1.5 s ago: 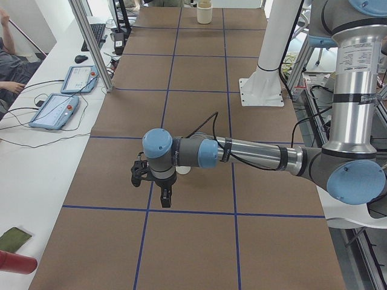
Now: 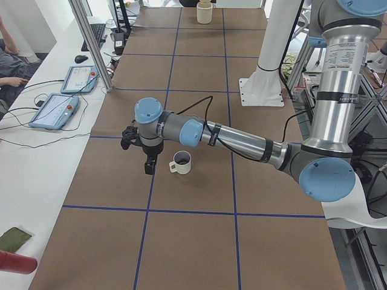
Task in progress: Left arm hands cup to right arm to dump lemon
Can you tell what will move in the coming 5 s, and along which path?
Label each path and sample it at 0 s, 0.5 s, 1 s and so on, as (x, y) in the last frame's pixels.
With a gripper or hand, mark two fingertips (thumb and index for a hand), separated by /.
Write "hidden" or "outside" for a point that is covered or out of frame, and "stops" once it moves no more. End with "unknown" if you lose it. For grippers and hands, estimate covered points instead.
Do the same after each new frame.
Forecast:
white mug: (181, 163) (181, 163) (181, 163) (181, 163) (180, 161) (177, 156) (174, 152) (163, 132) (151, 110) (144, 94) (147, 89)
robot's left gripper: (152, 172)/(158, 154) (166, 162)/(165, 145) (177, 167)/(176, 151) (182, 172)/(180, 156) (185, 174)/(184, 159) (185, 169)/(185, 164) (179, 158)/(179, 157) (162, 125)/(162, 125) (152, 101)/(152, 100) (147, 93)/(147, 93) (151, 85)/(151, 85)
robot's right gripper: (189, 2)/outside (189, 2)/outside (189, 3)/outside (189, 3)/outside (189, 3)/outside (188, 2)/outside (183, 2)/outside (177, 6)/(175, 2) (170, 18)/(168, 13) (167, 36)/(163, 31) (169, 51)/(163, 45)

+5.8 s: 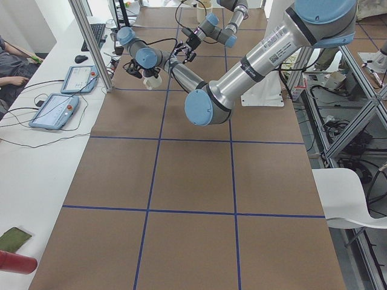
white mug: (152, 80) (162, 72) (167, 69) (171, 67) (173, 66) (175, 64) (176, 64) (176, 63) (176, 63) (175, 55) (175, 37)
robot's left gripper: (157, 77)/(157, 77) (165, 69)/(165, 68) (171, 67)/(171, 67) (176, 66)/(175, 65) (179, 64)/(179, 63) (181, 62)/(180, 62) (182, 61)/(181, 61) (182, 61)/(182, 61) (184, 62)/(178, 58) (176, 64)/(166, 56) (164, 66)/(154, 56)
robot's right gripper: (181, 64)/(173, 56) (181, 65)/(173, 57) (181, 65)/(173, 57) (181, 65)/(173, 57) (181, 65)/(173, 58) (181, 66)/(173, 58) (181, 66)/(173, 58) (181, 66)/(173, 59) (180, 66)/(173, 59) (178, 63)/(172, 56) (168, 49)/(164, 41)

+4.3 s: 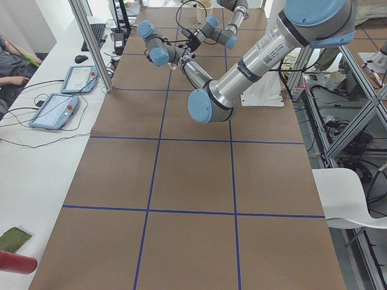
white mug: (175, 62) (175, 44) (175, 26) (174, 7) hidden hidden hidden hidden hidden hidden hidden
robot's left gripper: (181, 63)/(171, 56) (168, 65)/(158, 57) (155, 71)/(146, 60) (149, 75)/(141, 64) (145, 79)/(137, 67) (141, 97)/(137, 83) (142, 108)/(141, 94) stops
robot's right gripper: (180, 65)/(173, 58) (171, 55)/(167, 48) (165, 33)/(164, 26) (177, 13)/(175, 8) (191, 6)/(189, 3) (198, 5)/(197, 4) (204, 1)/(204, 2) (208, 0)/(209, 3) outside/(209, 3) outside/(209, 2) outside/(209, 1)

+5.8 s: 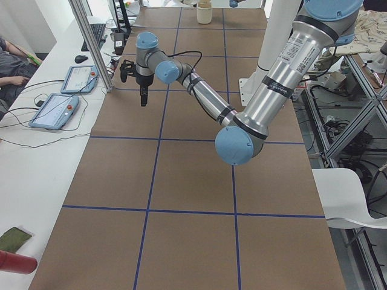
robot's left gripper: (143, 106)/(143, 92) (143, 106)/(143, 92) (143, 106)/(143, 92) (143, 105)/(143, 92) (143, 105)/(143, 91) (143, 104)/(143, 91) (143, 102)/(143, 89) (143, 98)/(143, 85) stops

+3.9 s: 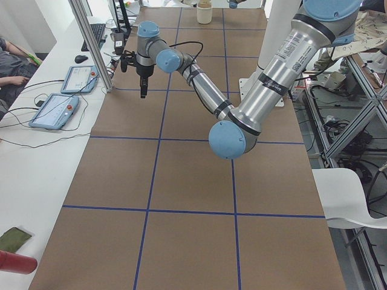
robot's left gripper: (143, 98)/(143, 85) (143, 98)/(143, 85) (143, 97)/(143, 84) (143, 98)/(143, 85) (143, 97)/(143, 85) (145, 96)/(145, 83) (146, 96)/(146, 83) (147, 97)/(147, 84) (149, 100)/(150, 87) stops

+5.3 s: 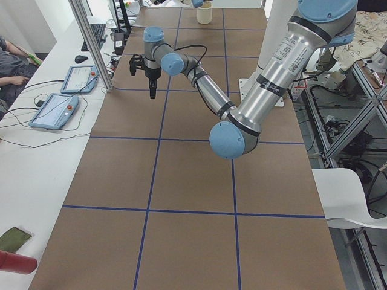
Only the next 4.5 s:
white mug: hidden hidden (164, 20) (170, 28) (176, 35) (181, 40) stops
human hand on the left: (26, 77)/(27, 82) (26, 77)/(27, 82) (25, 76)/(27, 81) (22, 73)/(25, 77) (20, 70)/(24, 74) (18, 68)/(23, 72) (20, 69)/(24, 74) stops
human hand on the right: (37, 60)/(41, 63) (37, 61)/(41, 64) (36, 63)/(40, 66) (34, 66)/(38, 68) (32, 69)/(37, 71) stops
robot's left gripper: (152, 99)/(153, 86) (157, 94)/(157, 81) (159, 91)/(158, 78) (165, 80)/(163, 66) (175, 68)/(173, 54) (178, 57)/(176, 42) (175, 57)/(173, 43) (178, 56)/(176, 42) (179, 53)/(178, 43) (178, 51)/(177, 44)
robot's right gripper: (155, 4)/outside (159, 16)/(156, 7) (166, 36)/(163, 26) (172, 45)/(168, 35) (175, 50)/(172, 40) (176, 52)/(173, 41) stops

